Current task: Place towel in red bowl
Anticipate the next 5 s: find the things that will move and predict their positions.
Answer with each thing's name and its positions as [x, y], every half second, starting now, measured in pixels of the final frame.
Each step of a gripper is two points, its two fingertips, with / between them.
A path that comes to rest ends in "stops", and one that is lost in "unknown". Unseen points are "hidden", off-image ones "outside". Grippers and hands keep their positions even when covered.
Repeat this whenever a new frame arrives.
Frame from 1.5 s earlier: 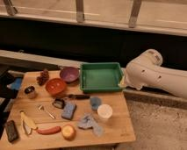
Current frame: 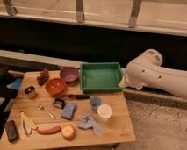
robot's right gripper: [123, 84]/[142, 87] [123, 84]/[142, 87] [121, 84]/[140, 85] [110, 93]/[129, 91] [99, 101]/[116, 96] [90, 108]/[106, 101] [89, 109]/[105, 101] [82, 113]/[96, 105] [80, 116]/[94, 107] [80, 118]/[94, 110] [82, 118]/[95, 111]

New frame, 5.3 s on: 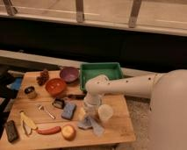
light blue towel: [91, 125] [90, 125] [90, 122] [89, 113] [85, 96] [72, 86] [70, 85] [67, 84] [62, 84] [59, 85] [59, 85]
robot's right gripper: [81, 119]/[94, 112] [85, 118]/[91, 115] [87, 113]/[88, 113] [86, 103]/[87, 103] [82, 86]/[83, 86] [71, 78]/[72, 77] [65, 76]/[66, 76] [66, 76]/[67, 76] [59, 76]/[60, 76] stops

